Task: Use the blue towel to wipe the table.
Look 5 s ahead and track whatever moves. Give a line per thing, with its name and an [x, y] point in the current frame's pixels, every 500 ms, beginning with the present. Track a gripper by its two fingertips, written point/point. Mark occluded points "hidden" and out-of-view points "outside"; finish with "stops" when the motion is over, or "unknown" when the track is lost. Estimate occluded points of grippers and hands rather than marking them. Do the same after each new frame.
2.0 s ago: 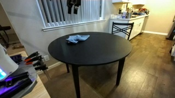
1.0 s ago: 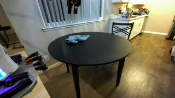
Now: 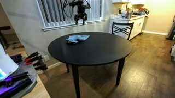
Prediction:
blue towel: [77, 39] [77, 39] [77, 39] [77, 39] [77, 39] [77, 39] [77, 39] [77, 39] [83, 40] [90, 41] [95, 43]
gripper: [83, 25]/[77, 25] [81, 26]/[75, 25] [81, 26]/[75, 26] [76, 33]/[71, 33] [78, 37]/[74, 37] [79, 38]/[74, 37] [77, 38]/[74, 37] [76, 38]/[75, 38] [82, 39]/[81, 38] [90, 39]/[90, 39] [93, 40]/[92, 40]

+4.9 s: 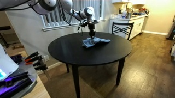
blue towel: [94, 42] [97, 47] [98, 47] [98, 46] [99, 47] [93, 45] [88, 45] [80, 43] [71, 42] [68, 41] [75, 41]
gripper: [93, 40]/[92, 40] [94, 45]/[93, 45] [95, 47]/[95, 47] [93, 43]/[93, 44] [94, 44]/[93, 45] [86, 41]/[86, 42] [82, 42]/[82, 42] [77, 40]/[76, 41] [66, 41]/[65, 41] [61, 40]/[60, 39] [70, 39]/[70, 39]

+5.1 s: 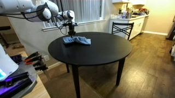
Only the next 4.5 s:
blue towel: [77, 41] [89, 41] [96, 43] [95, 43] [94, 42] [86, 41] [77, 39] [73, 39] stops
gripper: [72, 39]/[72, 39] [86, 39]/[85, 39] [95, 41]/[94, 41] [98, 43]/[97, 43] [89, 40]/[89, 40] [80, 38]/[79, 38] [71, 38]/[71, 38] [68, 39]/[68, 39] [71, 37]/[69, 37] [74, 33]/[70, 33]

